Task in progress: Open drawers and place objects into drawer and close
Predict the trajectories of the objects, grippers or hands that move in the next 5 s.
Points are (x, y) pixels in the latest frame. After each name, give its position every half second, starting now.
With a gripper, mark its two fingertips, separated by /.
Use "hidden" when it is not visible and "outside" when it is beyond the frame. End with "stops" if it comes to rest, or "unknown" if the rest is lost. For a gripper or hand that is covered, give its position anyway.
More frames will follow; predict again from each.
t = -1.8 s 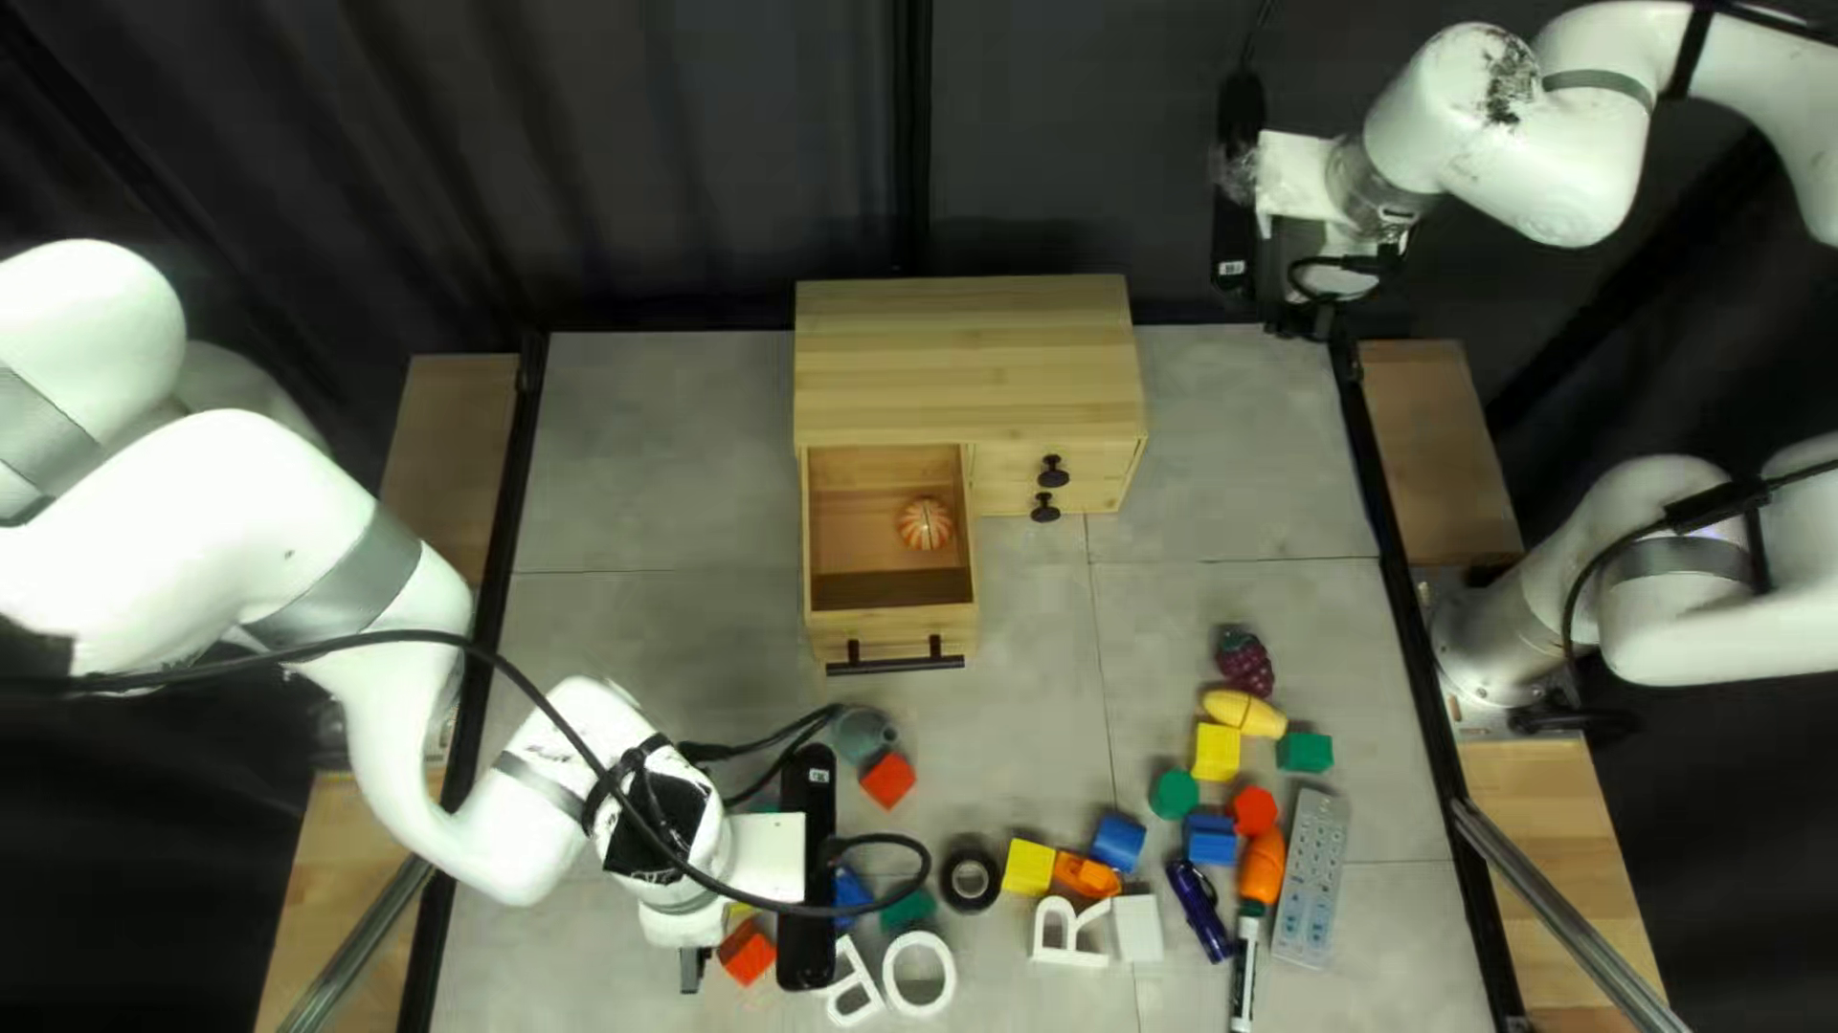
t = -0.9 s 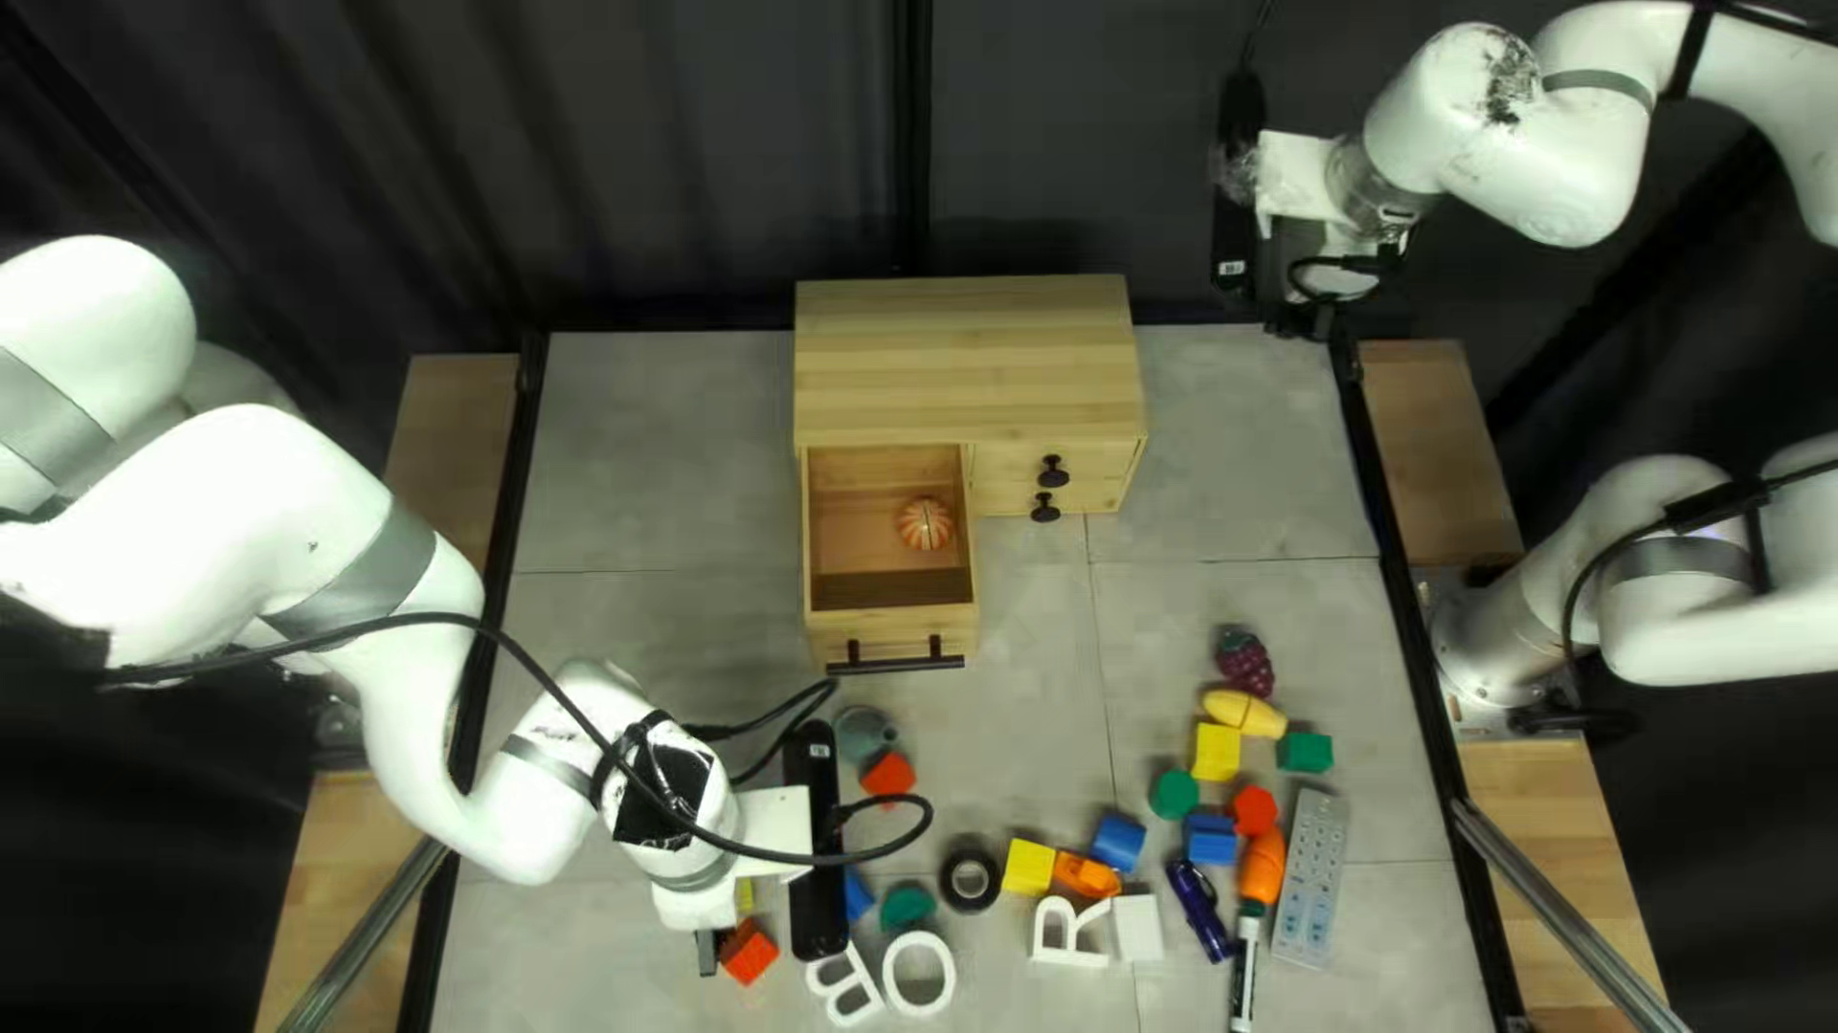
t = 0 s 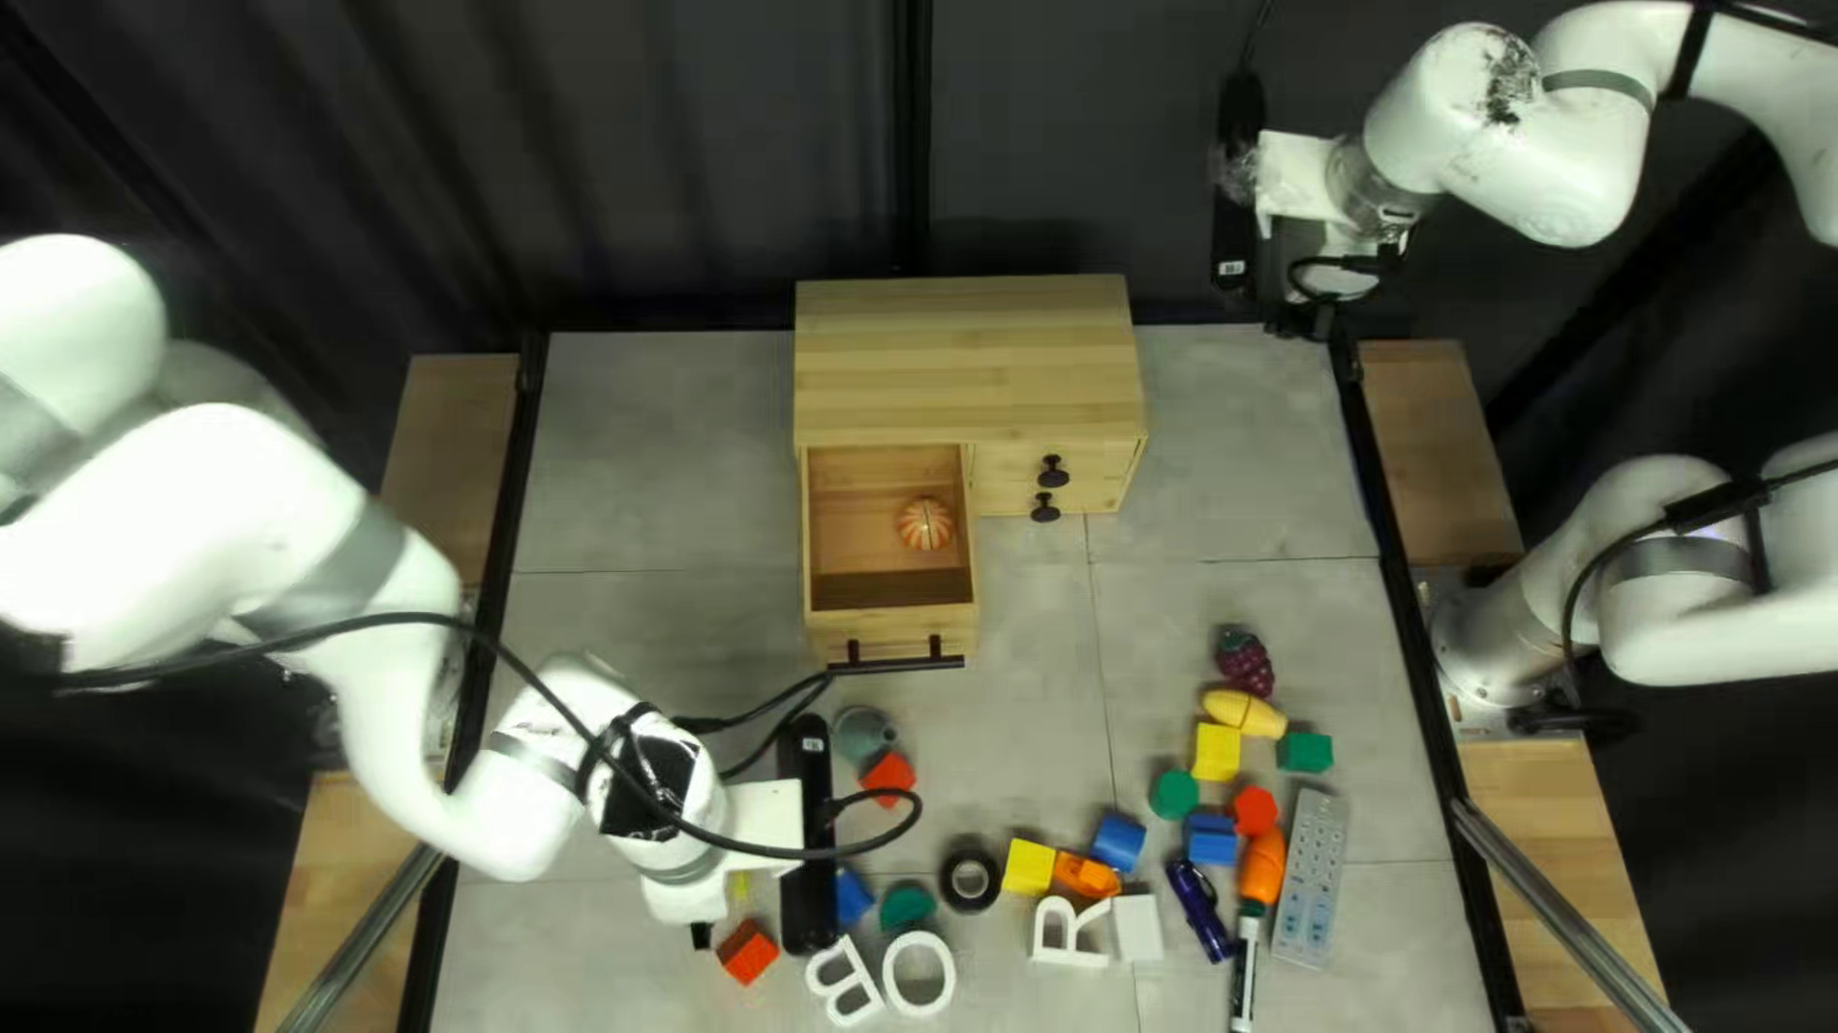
left gripper: (732, 864)/(735, 907) (726, 750)/(727, 795) (833, 603)/(833, 649) (865, 545)/(865, 622) (836, 651)/(818, 744) (800, 850)/(752, 935) (800, 818)/(752, 903) (799, 762)/(763, 834) (797, 713)/(772, 768) (806, 655)/(789, 705) (841, 574)/(826, 650)

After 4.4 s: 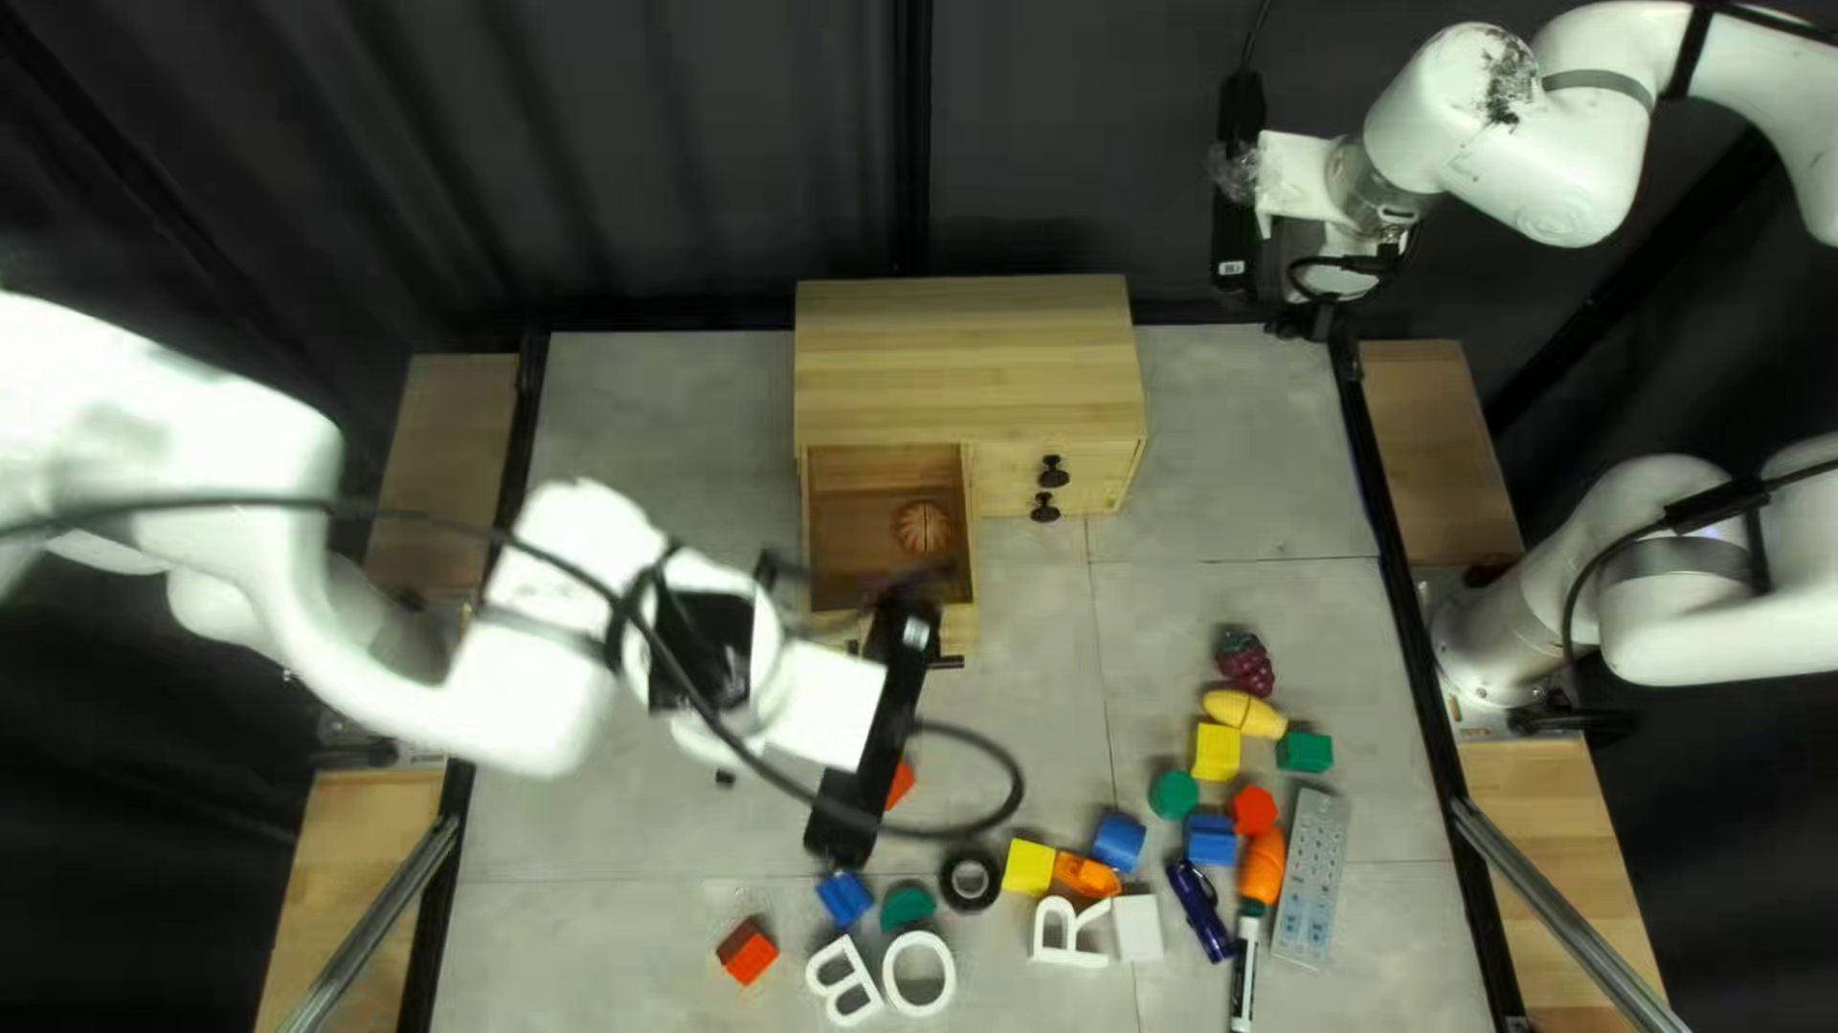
red cube: (747, 950) (747, 950) (747, 950) (747, 950) hidden hidden hidden hidden hidden (902, 571) (902, 577)
left gripper: (795, 677)/(778, 720) (831, 597)/(816, 666) (867, 516)/(853, 611) (824, 770)/(774, 860) (802, 897)/(743, 983) (782, 920)/(722, 1001) (778, 905)/(738, 959) (808, 828)/(781, 869) (899, 572)/(880, 624) (907, 530)/(878, 626) (859, 696)/(817, 789)

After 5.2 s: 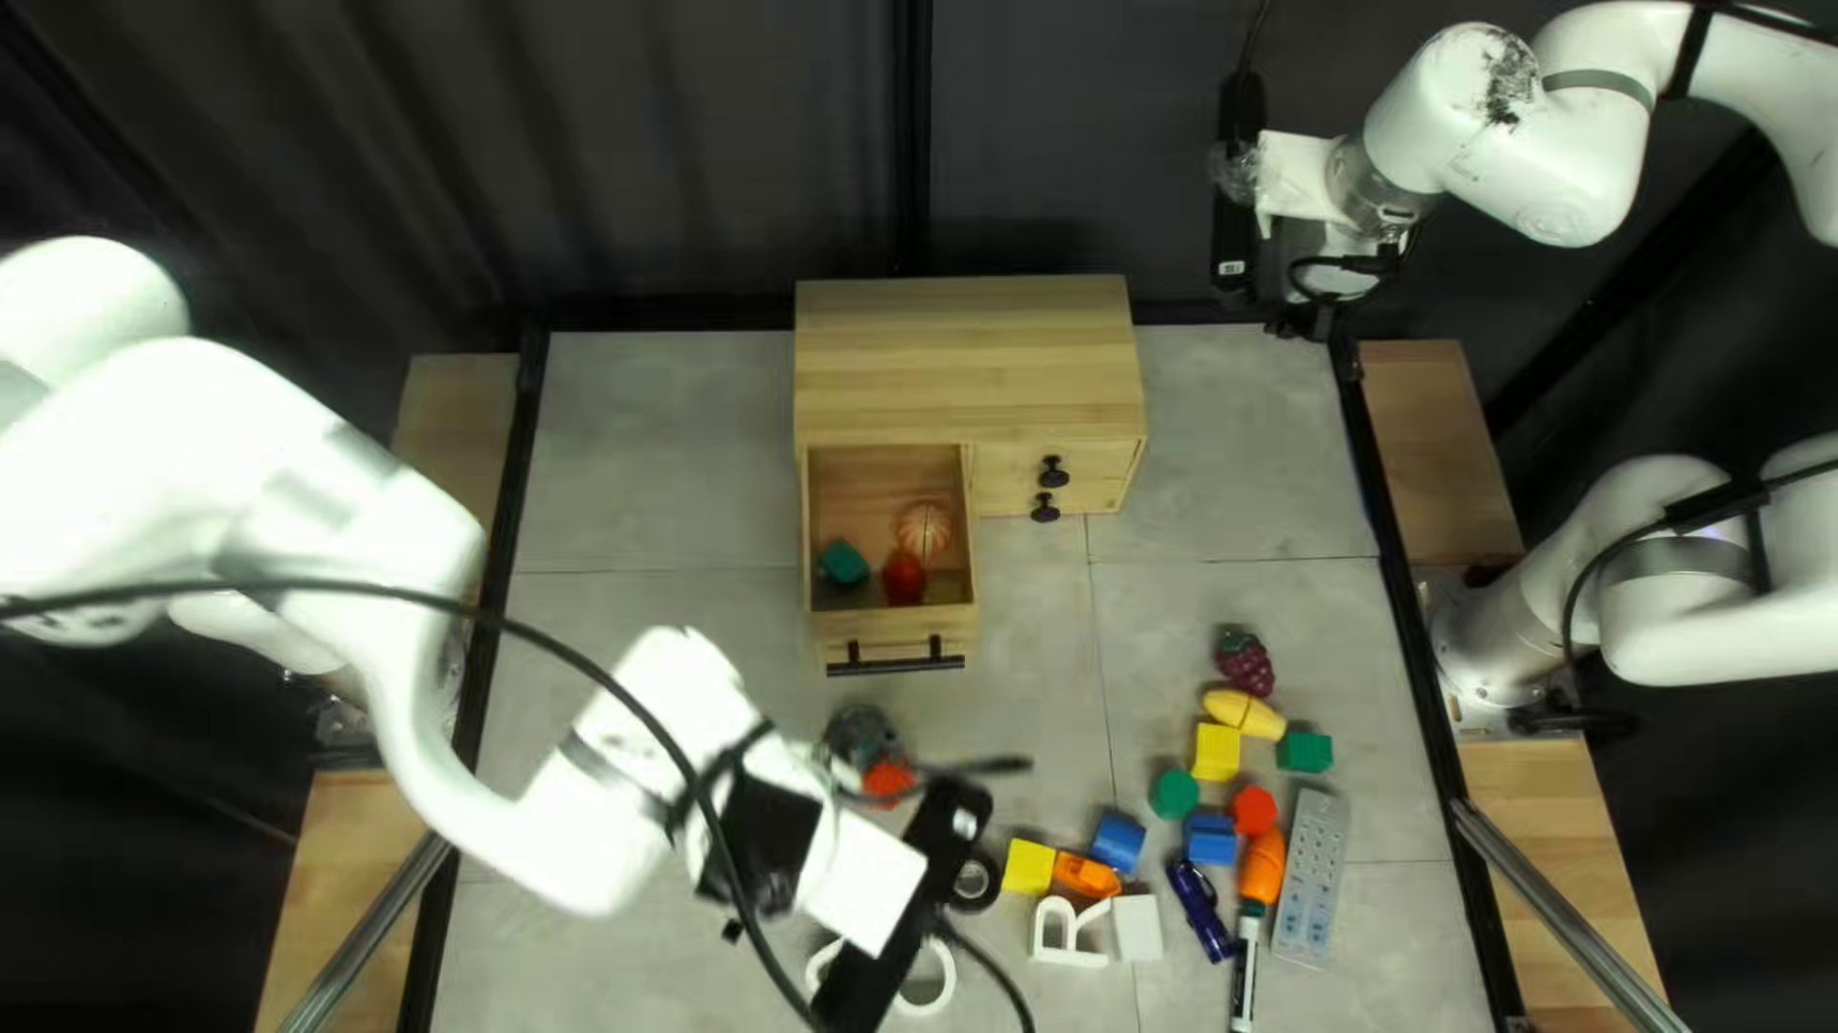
left gripper: (838, 798)/(787, 887) (868, 858)/(805, 934) (875, 859)/(814, 922) (862, 814)/(816, 863) (850, 769)/(818, 803) (878, 549)/(854, 590) (880, 520)/(852, 592) (892, 676)/(845, 764) (906, 756)/(849, 840) (916, 758)/(857, 838) (926, 760)/(864, 836)

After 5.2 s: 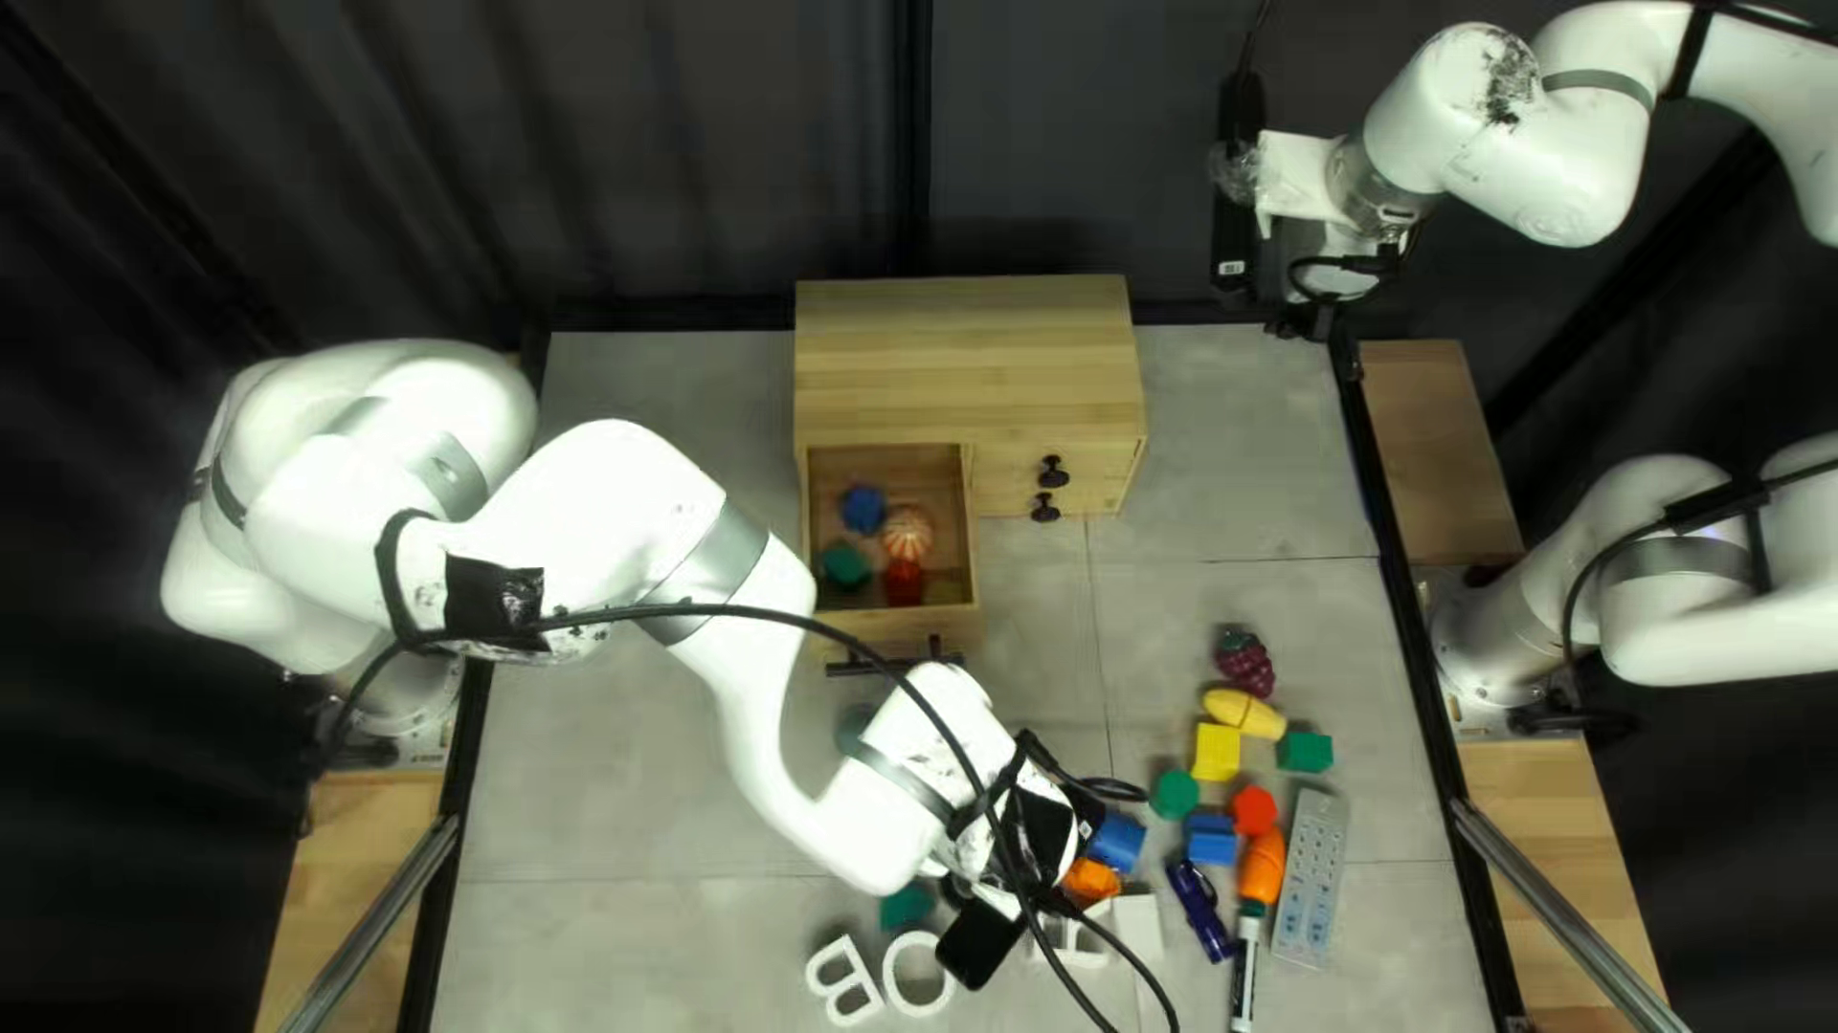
left gripper: (930, 760)/(867, 835) (922, 747)/(859, 821) (905, 757)/(870, 795) (909, 757)/(874, 795) (918, 685)/(887, 723) (933, 556)/(907, 596) (928, 565)/(894, 620) (920, 673)/(862, 720) (912, 781)/(829, 820) (908, 774)/(818, 811) (905, 733)/(821, 765)

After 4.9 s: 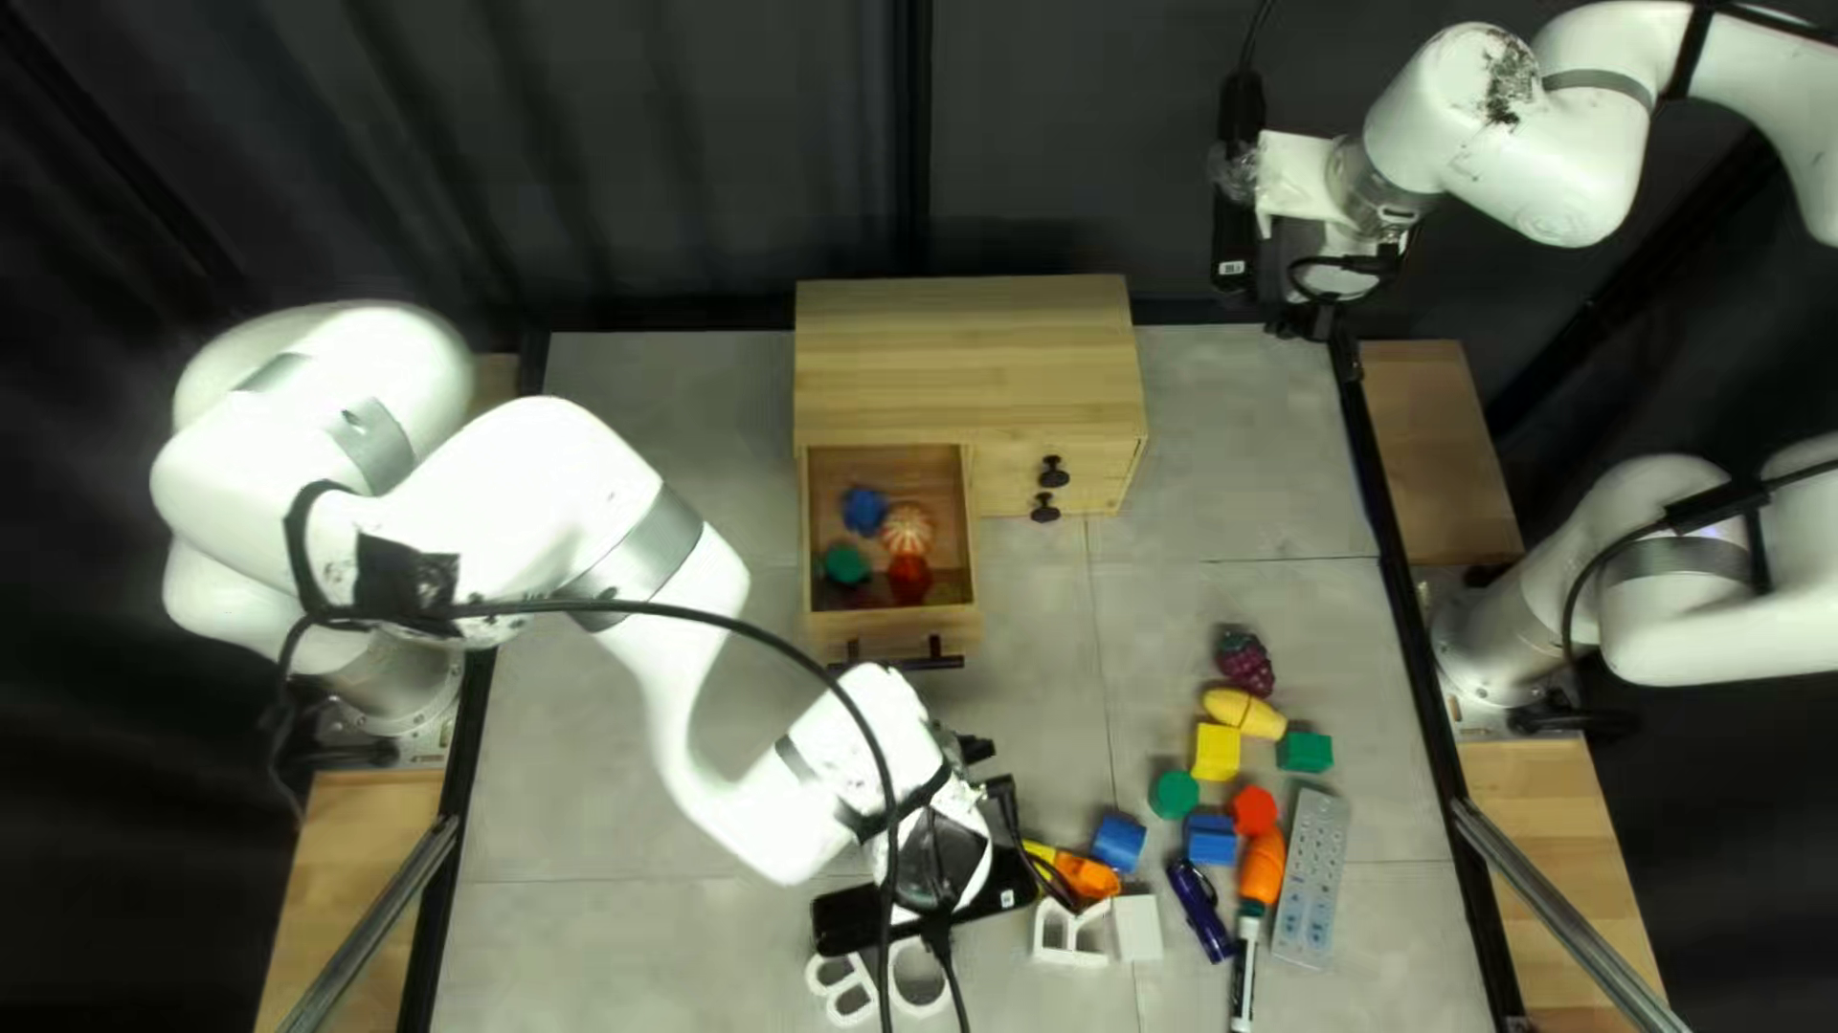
left gripper: (908, 735)/(818, 769) (890, 726)/(833, 746) (893, 718)/(835, 741) (928, 673)/(873, 701) (931, 565)/(886, 605) (916, 583)/(895, 646) (900, 628)/(904, 715) (923, 742)/(946, 838) (951, 799)/(992, 887) (947, 815)/(1002, 897) (943, 827)/(1000, 907)

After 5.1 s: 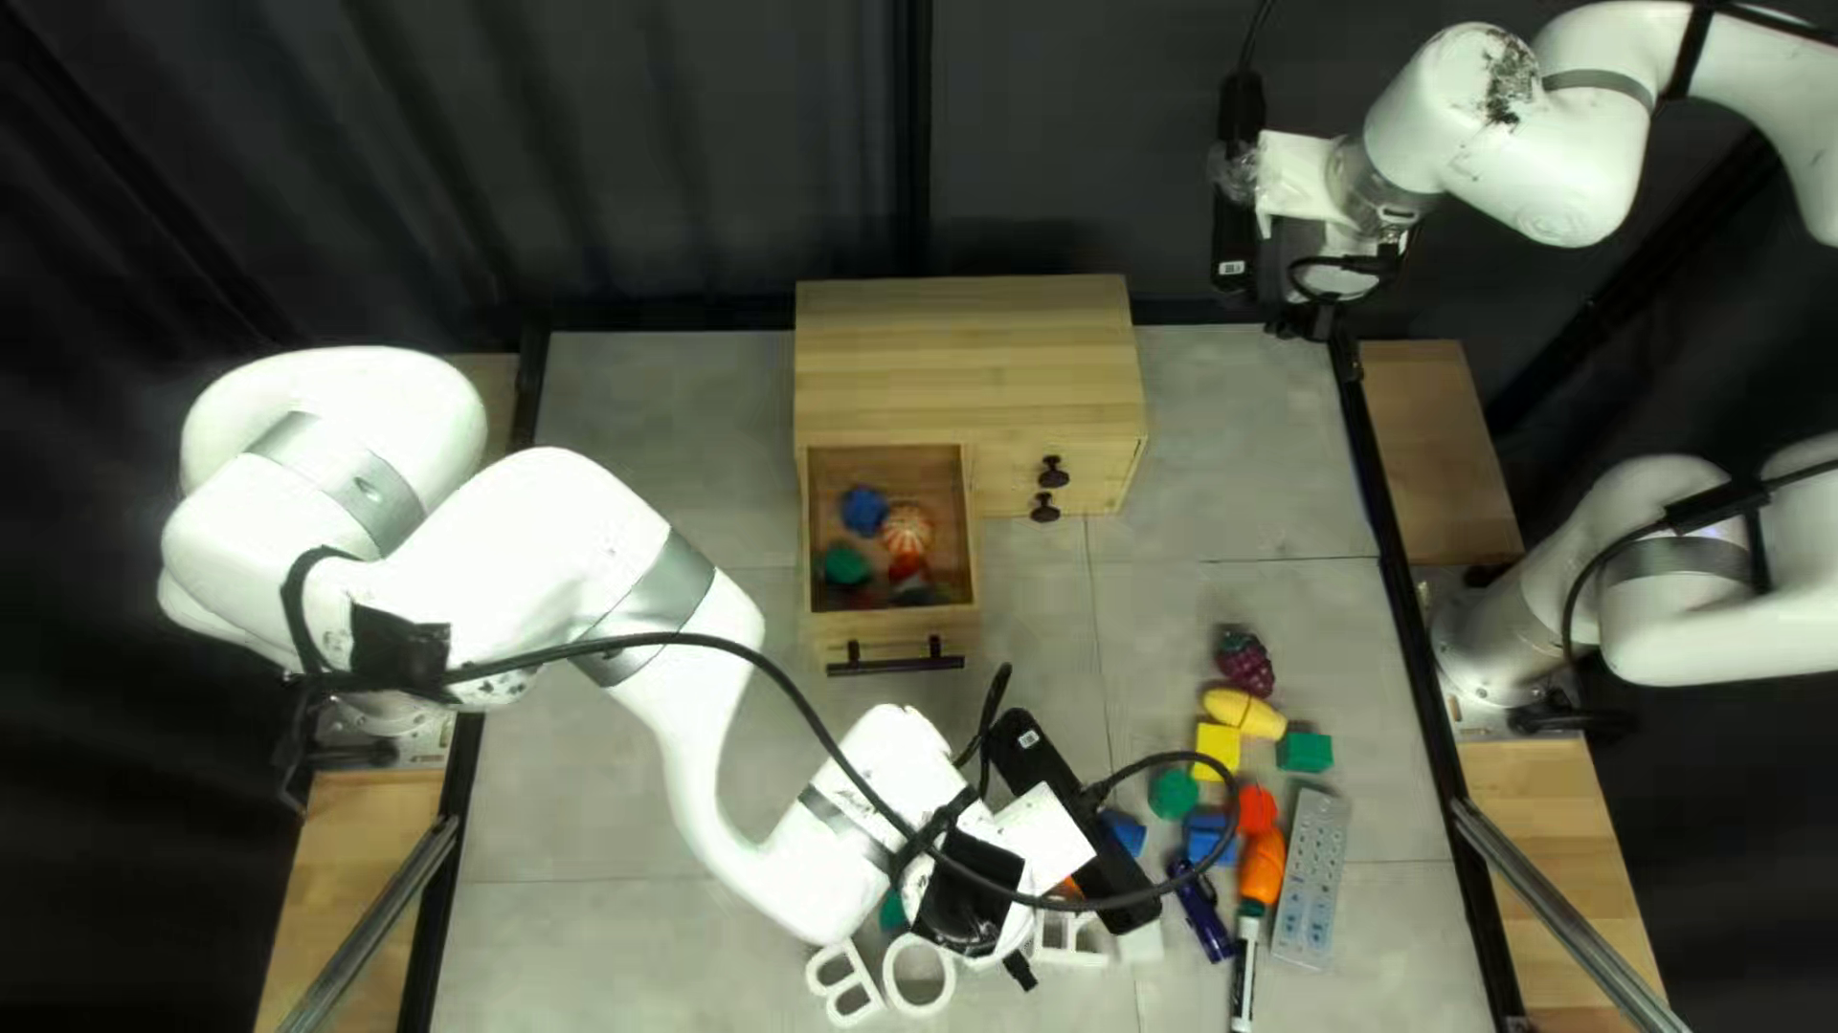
left gripper: (942, 829)/(999, 910) (942, 838)/(999, 915) (949, 850)/(989, 905) (948, 823)/(984, 876) (945, 789)/(980, 843) (908, 692)/(935, 761) (863, 583)/(882, 668) (796, 635)/(772, 730) (697, 837)/(639, 918) (605, 944)/(537, 1014) (573, 977)/(502, 1030)

